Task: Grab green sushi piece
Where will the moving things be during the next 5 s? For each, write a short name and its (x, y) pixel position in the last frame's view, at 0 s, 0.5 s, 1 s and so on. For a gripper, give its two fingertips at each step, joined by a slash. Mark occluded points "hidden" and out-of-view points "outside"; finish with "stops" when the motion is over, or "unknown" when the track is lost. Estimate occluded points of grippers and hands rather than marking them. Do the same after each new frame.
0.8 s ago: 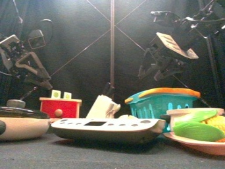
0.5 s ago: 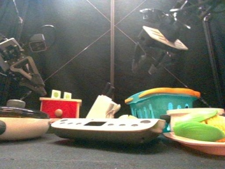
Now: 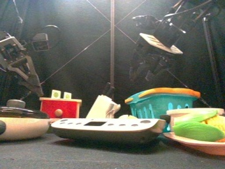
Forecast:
wooden sushi piece with red dot: (49, 126) (49, 126) (49, 126) (49, 126) (49, 126) (49, 126) (49, 126) (53, 119) (61, 78) (57, 71) (54, 63)
left gripper: (43, 94)/(41, 97) (43, 108)/(39, 108) (45, 119)/(38, 117) (45, 125)/(38, 123) (46, 127)/(38, 125) (49, 127)/(40, 125) (51, 124)/(43, 125) (55, 117)/(49, 120) (62, 74)/(55, 81) (58, 65)/(51, 75) (55, 57)/(47, 68)
right gripper: (131, 80)/(148, 80) (122, 88)/(138, 88) (118, 92)/(134, 92) (118, 92)/(134, 92) (118, 92)/(134, 92) (118, 92)/(134, 92) (118, 92)/(134, 93) (118, 92)/(134, 93) (102, 80)/(108, 83) (84, 73)/(90, 76) (66, 66)/(71, 70)

